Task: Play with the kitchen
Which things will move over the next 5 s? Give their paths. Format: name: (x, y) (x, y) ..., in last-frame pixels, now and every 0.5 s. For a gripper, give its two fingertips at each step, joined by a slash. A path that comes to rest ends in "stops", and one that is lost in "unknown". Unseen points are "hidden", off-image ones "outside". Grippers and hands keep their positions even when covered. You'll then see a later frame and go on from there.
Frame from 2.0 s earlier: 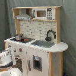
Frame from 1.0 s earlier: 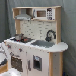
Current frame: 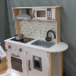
white robot gripper: (2, 43)/(7, 50) (1, 44)/(5, 49) (0, 45)/(3, 48) (0, 45)/(2, 47) (0, 45)/(3, 47) (0, 46)/(4, 48) (0, 46)/(6, 48) (2, 46)/(9, 47) (4, 45)/(11, 47) (5, 45)/(12, 47) (7, 45)/(13, 47)

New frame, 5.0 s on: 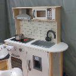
white robot gripper: (7, 45)/(13, 47) (8, 46)/(11, 47) (8, 46)/(10, 47) (8, 46)/(10, 47) (8, 46)/(10, 47) (8, 46)/(10, 47) (8, 46)/(10, 48) (8, 45)/(10, 48) stops

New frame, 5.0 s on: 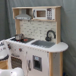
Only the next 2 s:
white robot gripper: (9, 45)/(10, 48) (9, 44)/(10, 49) (9, 44)/(10, 50) (8, 44)/(9, 51) (7, 43)/(9, 50)

